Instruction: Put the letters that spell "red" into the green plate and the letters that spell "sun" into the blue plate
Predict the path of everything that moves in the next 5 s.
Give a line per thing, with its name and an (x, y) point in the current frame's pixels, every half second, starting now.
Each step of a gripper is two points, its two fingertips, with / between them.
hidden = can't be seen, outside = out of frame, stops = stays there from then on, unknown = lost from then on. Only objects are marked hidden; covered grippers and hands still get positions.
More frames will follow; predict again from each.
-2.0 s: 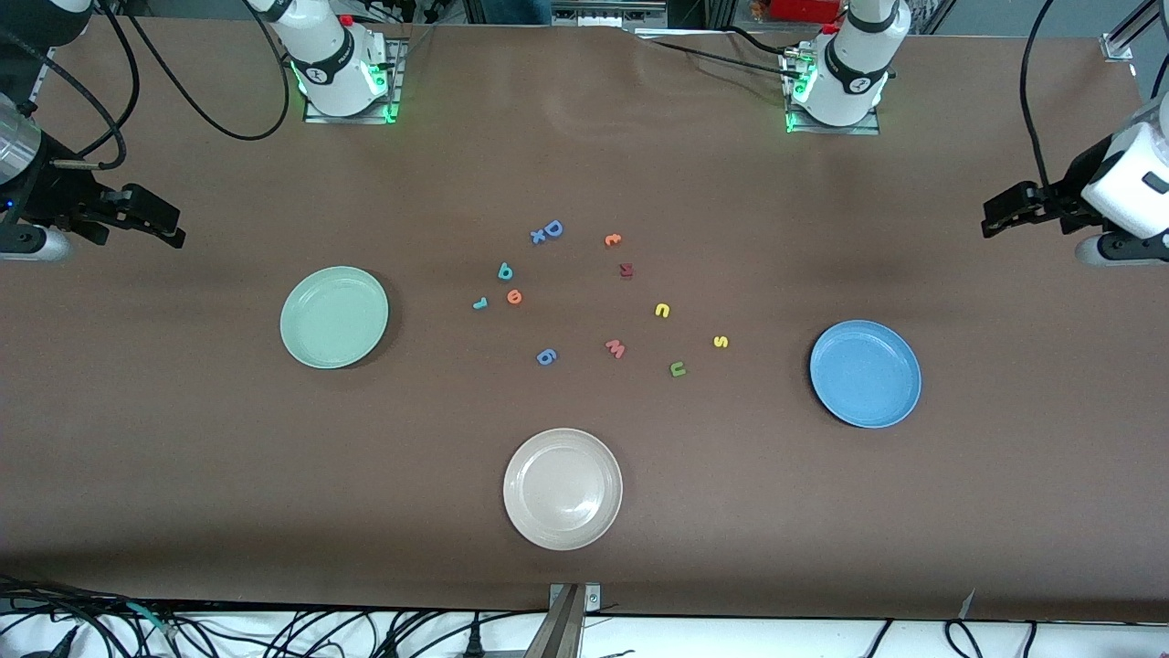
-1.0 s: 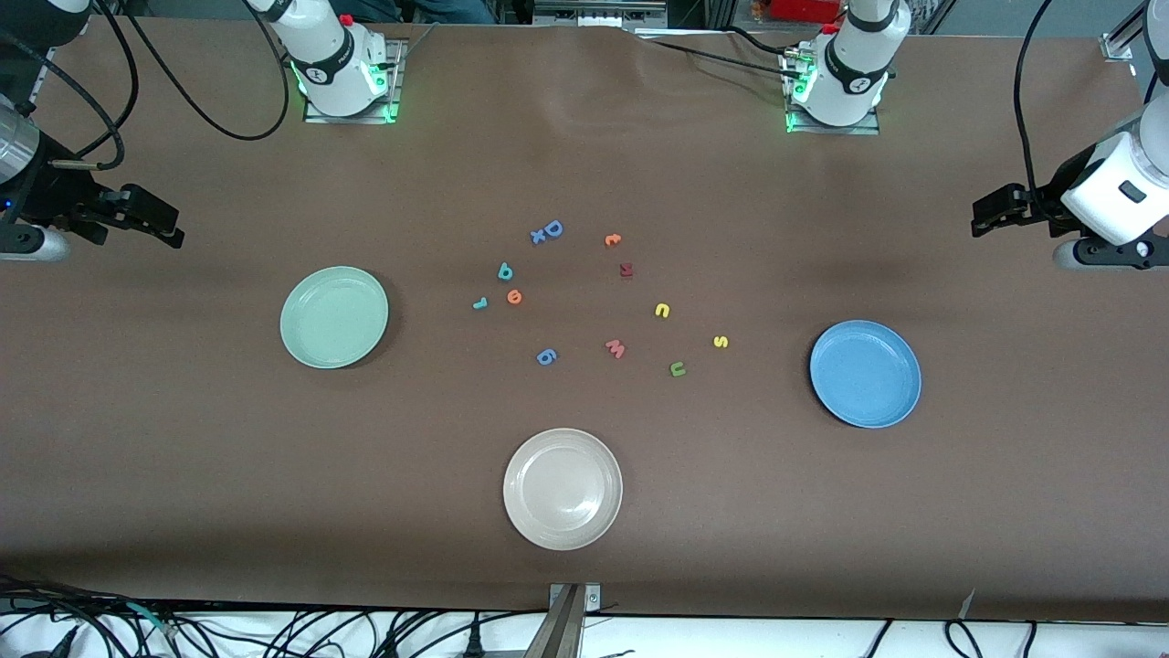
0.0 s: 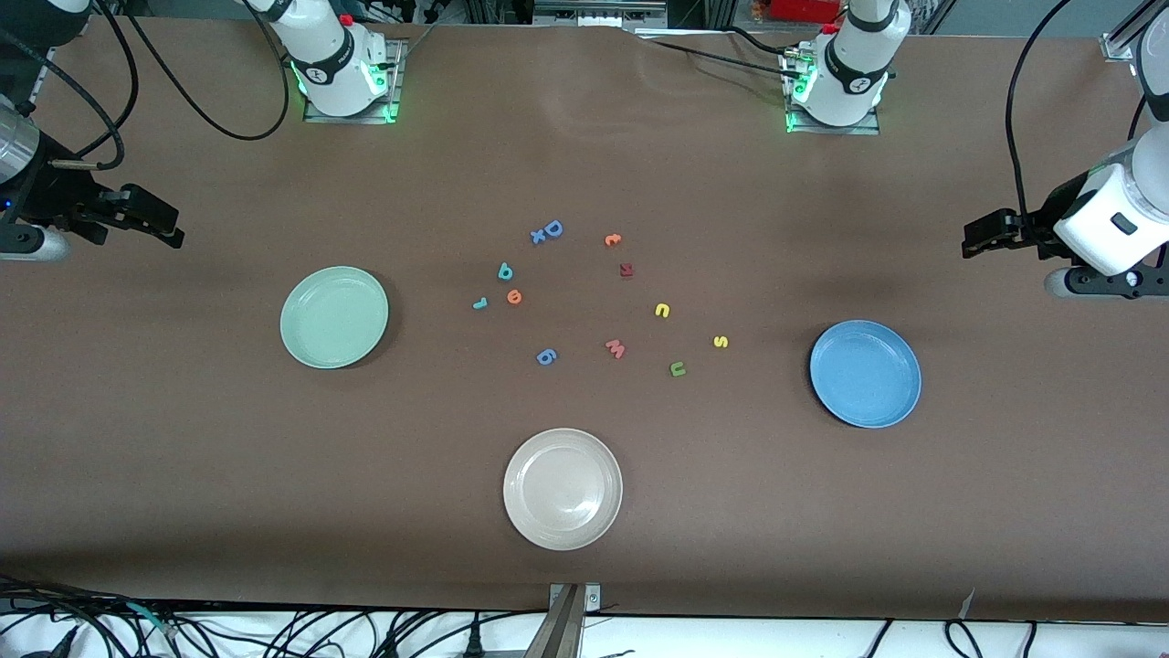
robot's right gripper: (110, 240)/(179, 242) (110, 240)/(179, 242) (110, 240)/(179, 242) (110, 240)/(179, 242) (110, 240)/(179, 242) (110, 240)/(179, 242) (110, 239)/(179, 242) (110, 239)/(179, 242) (111, 237)/(180, 240) (124, 241)/(191, 244) (179, 251)/(244, 255)

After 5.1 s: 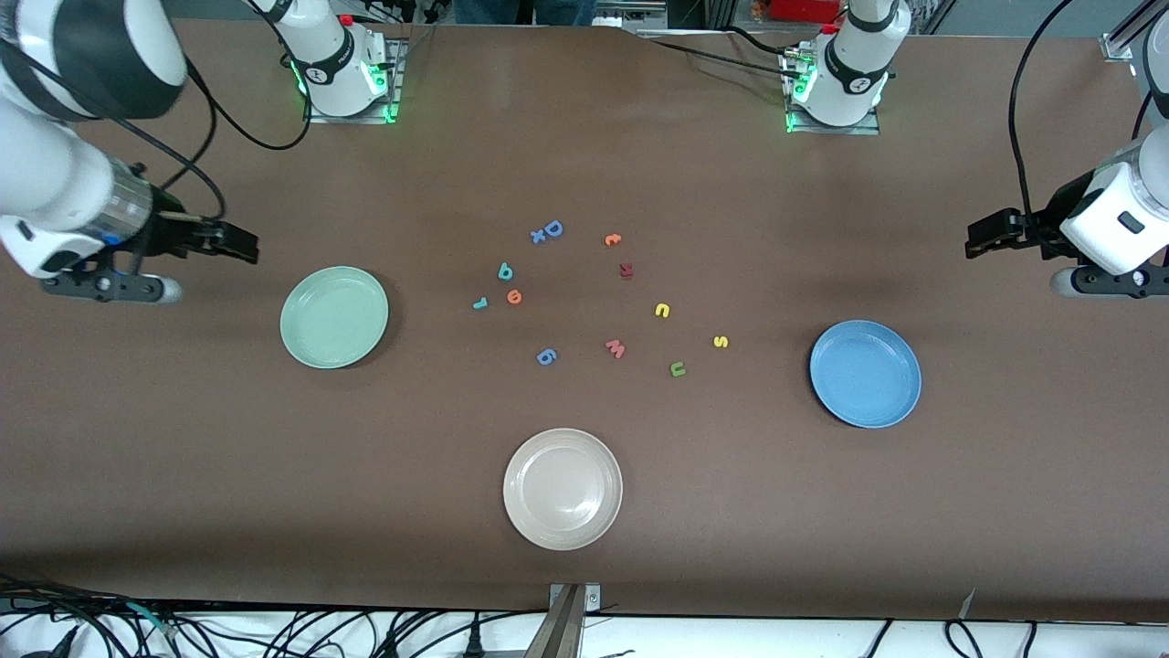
robot's left gripper: (969, 251)/(1039, 252) (969, 251)/(1039, 252) (954, 264)/(1021, 265) (894, 301)/(953, 304) (822, 337)/(877, 343) (723, 355)/(774, 355) (695, 354)/(740, 352) (695, 345)/(738, 344) (701, 343)/(731, 343) (709, 343)/(723, 343) (716, 340)/(730, 340)
robot's right gripper: (193, 253)/(257, 259) (329, 256)/(381, 280) (425, 267)/(459, 303) (453, 284)/(474, 319) (468, 284)/(487, 318) (476, 298)/(482, 309) (469, 303)/(474, 310) (369, 296)/(375, 303) (326, 295)/(333, 302) (320, 283)/(348, 313) (433, 272)/(460, 310)

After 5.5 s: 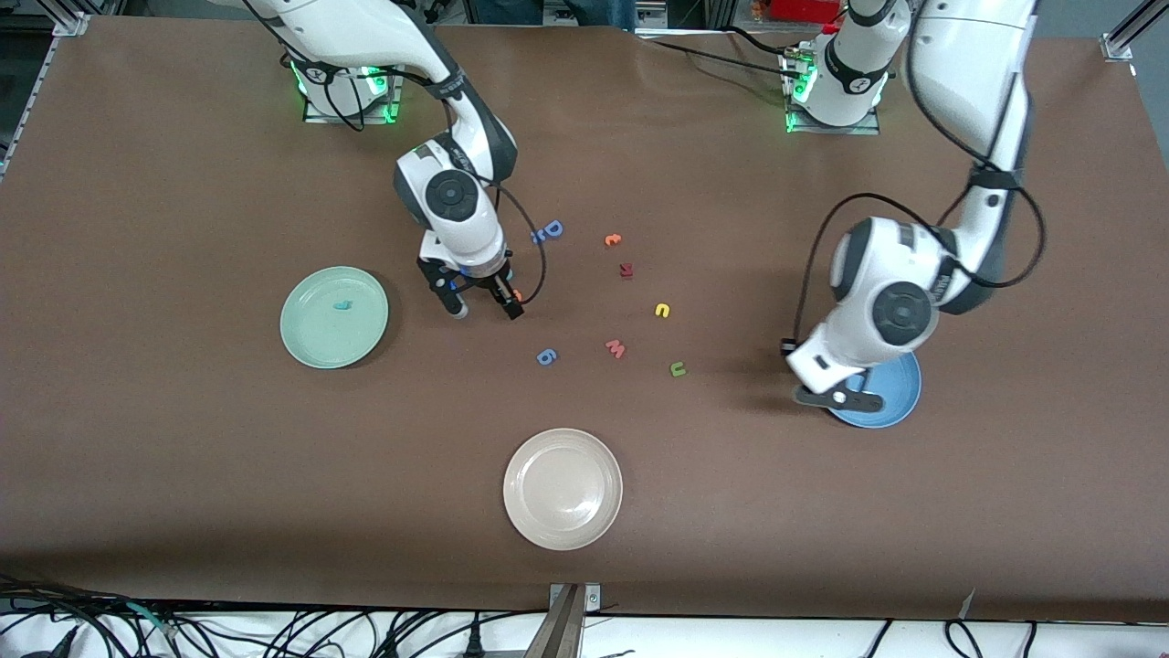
orange letter e: (513, 296) (513, 296) hidden hidden hidden (513, 296) (513, 296) (513, 296) hidden hidden (363, 303)
robot's left gripper: (796, 360)/(811, 362) (874, 370)/(889, 374) (859, 367)/(902, 378) (825, 366)/(874, 376) (734, 362)/(783, 362) (680, 376)/(727, 367) (662, 377)/(706, 367) (672, 376)/(691, 372) (672, 375)/(685, 373) (723, 387)/(737, 385) (805, 393)/(820, 394)
robot's right gripper: (487, 278)/(511, 312) (509, 282)/(529, 309) (508, 287)/(528, 313) (501, 284)/(521, 309) (505, 290)/(517, 305) (505, 290)/(518, 304) (509, 288)/(521, 301) (504, 290)/(513, 299) (408, 290)/(420, 299) (345, 290)/(357, 299) (338, 282)/(368, 302)

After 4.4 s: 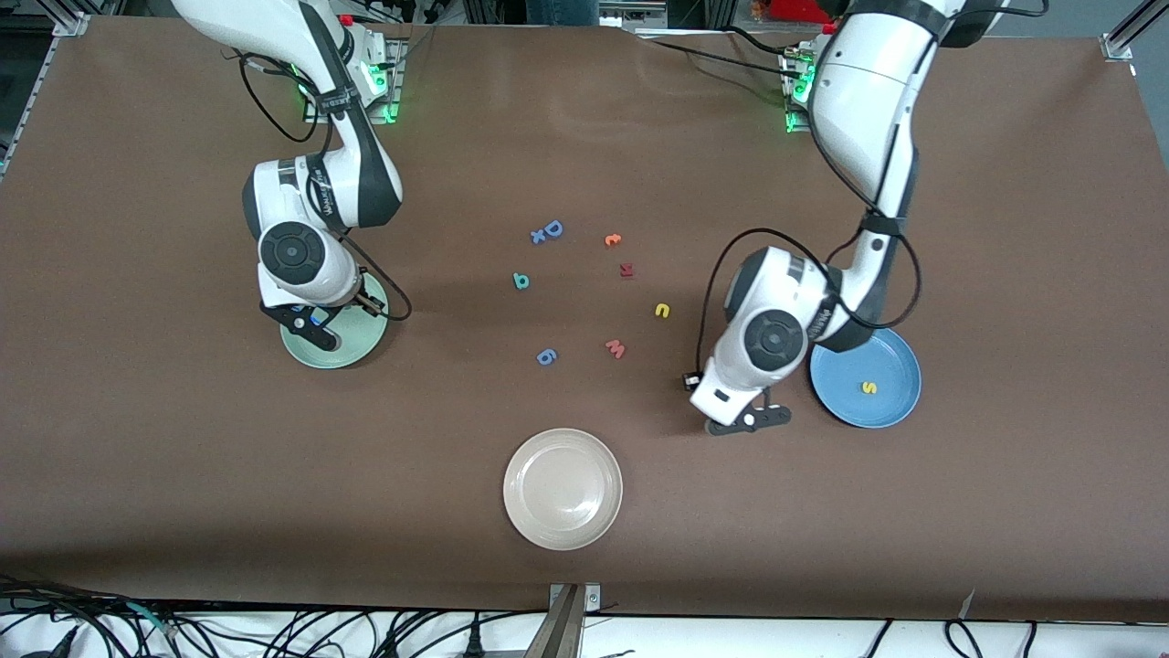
robot's left gripper: (705, 383)/(718, 381) (788, 392)/(802, 393) (842, 392)/(856, 395) (845, 387)/(875, 396) (809, 375)/(858, 388) (710, 338)/(759, 347) (659, 308)/(705, 315) (649, 302)/(695, 309) (646, 304)/(690, 310) (650, 305)/(678, 308) (645, 307)/(669, 309)
robot's right gripper: (350, 292)/(362, 300) (339, 284)/(363, 300) (416, 272)/(449, 296) (506, 267)/(532, 291) (513, 269)/(535, 289) (515, 275)/(532, 289) (515, 279)/(527, 290) (459, 286)/(473, 298) (343, 295)/(359, 306) (303, 290)/(327, 304) (292, 287)/(335, 311)

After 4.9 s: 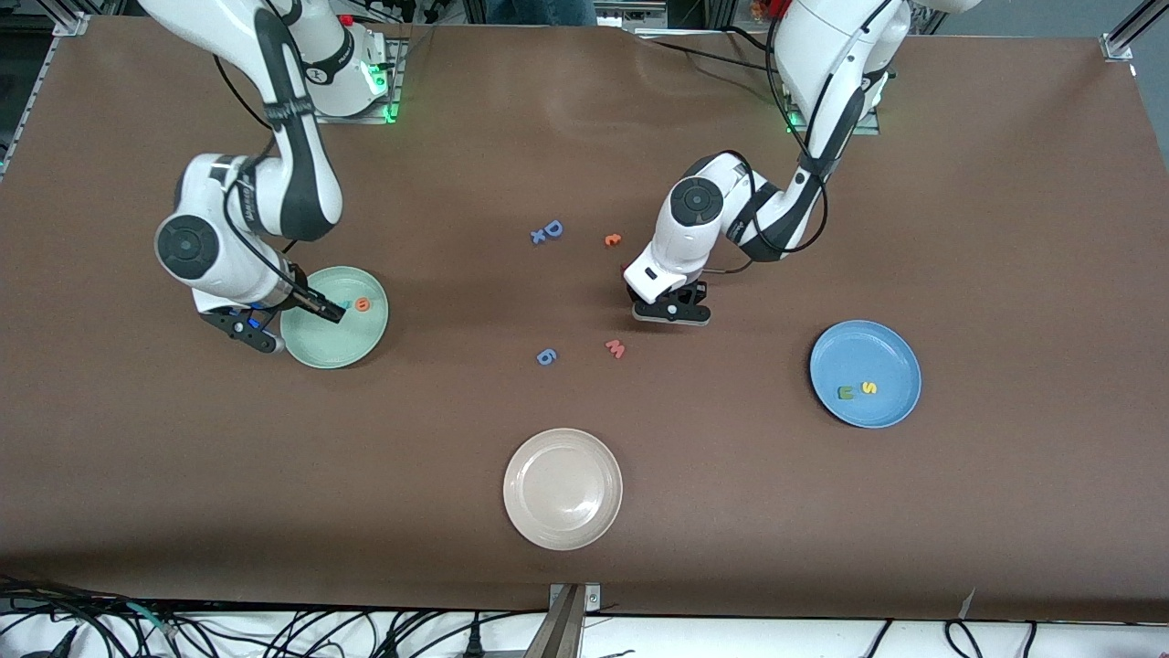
robot's left gripper: (645, 305)/(670, 308) (648, 311)/(667, 313) (653, 314)/(666, 315) (698, 340)/(712, 341) (808, 369)/(823, 371) (855, 374)/(874, 378) (873, 374)/(925, 381) (946, 337)/(1007, 345) (988, 291)/(1061, 299) (1002, 247)/(1077, 250) (1001, 234)/(1078, 239)
robot's right gripper: (292, 289)/(335, 312) (269, 268)/(322, 284) (219, 269)/(280, 279) (191, 269)/(256, 274) (144, 243)/(207, 251) (131, 211)/(197, 218) (120, 229)/(187, 237) (109, 228)/(176, 236) stops

